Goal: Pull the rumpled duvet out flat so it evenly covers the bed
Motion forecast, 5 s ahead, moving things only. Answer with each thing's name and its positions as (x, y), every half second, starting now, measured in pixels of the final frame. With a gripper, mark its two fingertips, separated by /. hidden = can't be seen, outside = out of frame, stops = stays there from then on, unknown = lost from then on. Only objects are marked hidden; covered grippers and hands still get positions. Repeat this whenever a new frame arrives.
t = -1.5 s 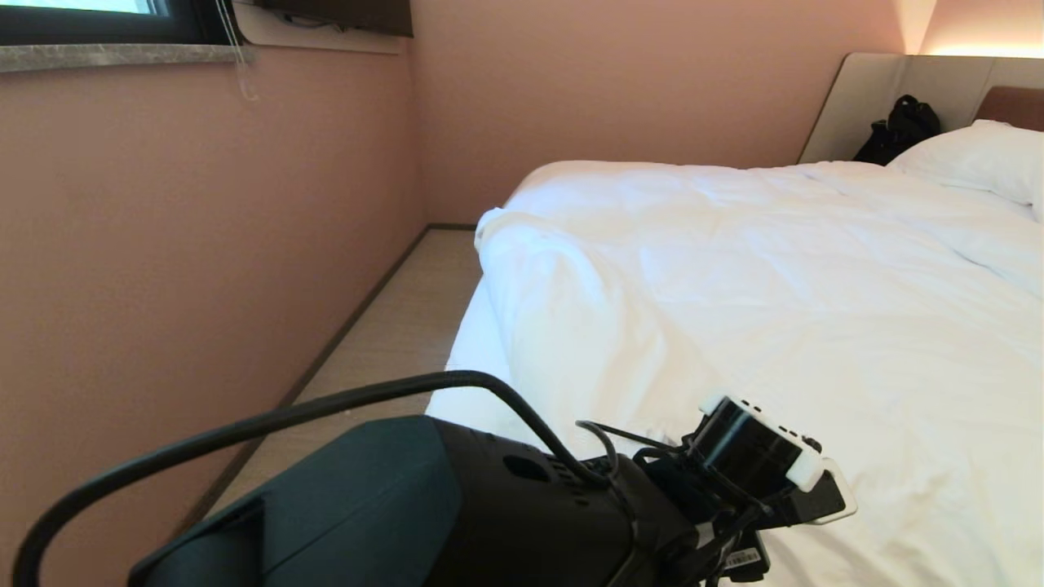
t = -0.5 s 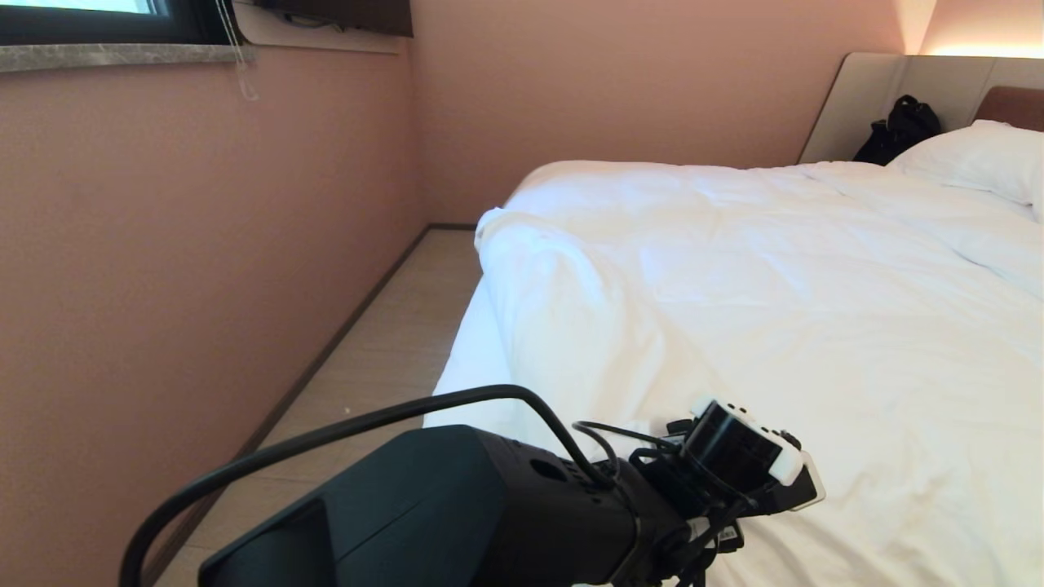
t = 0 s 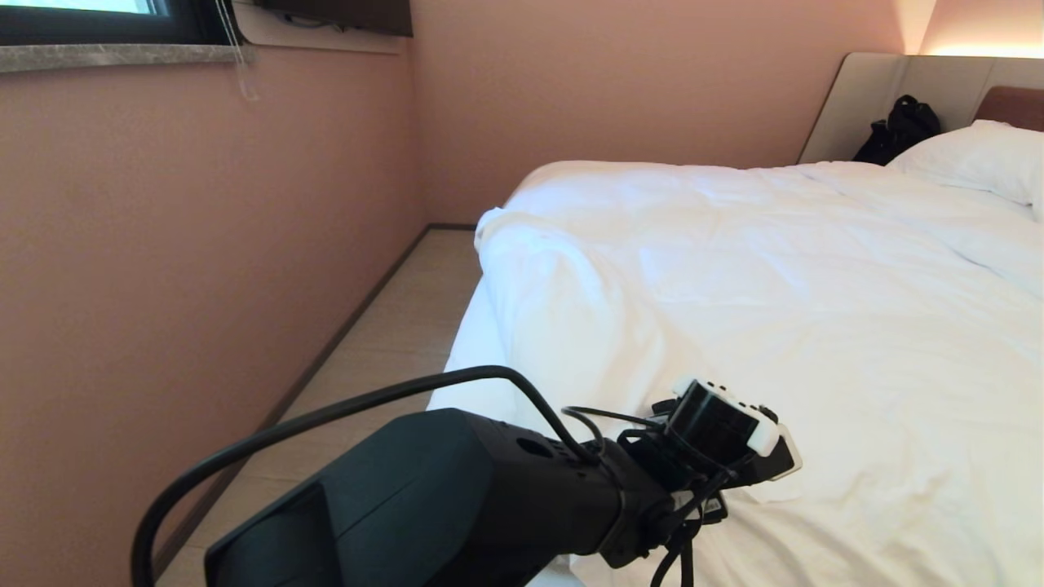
white duvet: (773, 369) (773, 369) (773, 369) (773, 369) (772, 369) (766, 372) (760, 375) (748, 377) (730, 379) (710, 383) (698, 389)
robot's left gripper: (677, 402)/(711, 482) (666, 401)/(699, 479) (681, 406)/(703, 454) (690, 432)/(691, 434) (690, 409)/(691, 411) (624, 376)/(626, 378) (535, 366)/(537, 368) (464, 365)/(466, 366) (360, 365)/(362, 366) (269, 414)/(272, 415) (236, 478)/(239, 478)

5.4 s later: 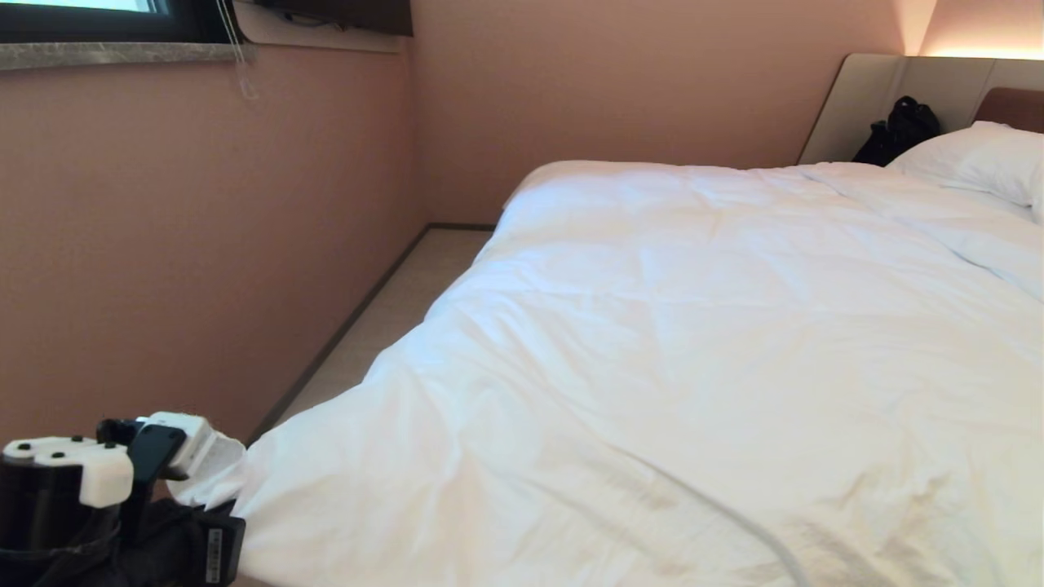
white duvet: (695, 391) (699, 391) (701, 391) (704, 391) (706, 391) (715, 389) (723, 386) stops
robot's left gripper: (236, 498)/(239, 498) (241, 541)/(244, 542) (240, 557)/(243, 557) (238, 585)/(240, 585) outside (216, 583)/outside (199, 562)/(278, 573) (171, 526)/(267, 529) (104, 496)/(219, 490) (24, 515)/(155, 510) outside/(103, 517)

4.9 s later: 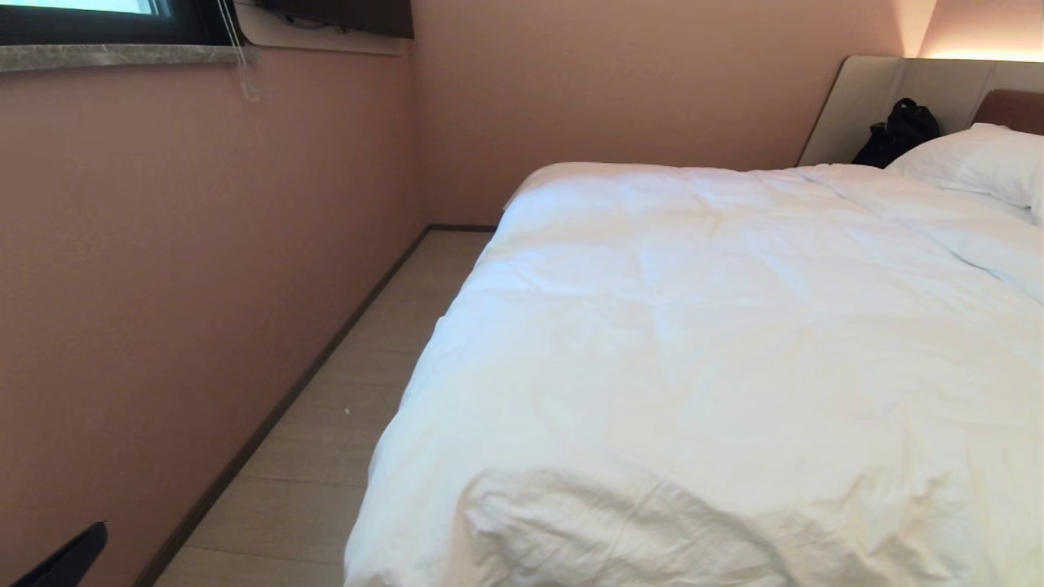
robot's left gripper: outside/(111, 518) outside/(67, 509) outside/(16, 525) outside outside outside outside outside outside outside outside

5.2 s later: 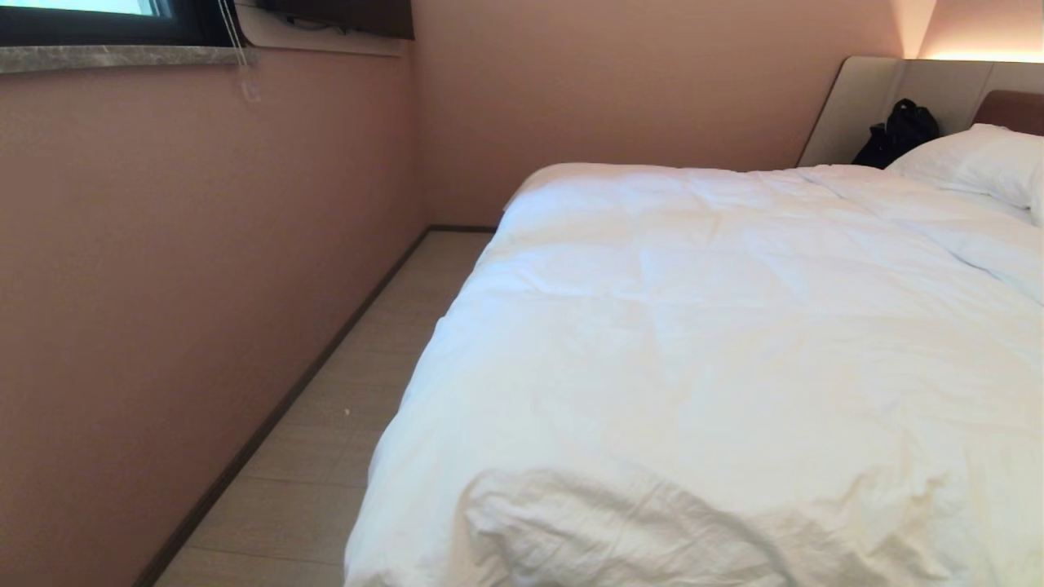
white duvet: (723, 386) (725, 386) (727, 386) (752, 384) (765, 383) (767, 376) (765, 365) (763, 354) stops

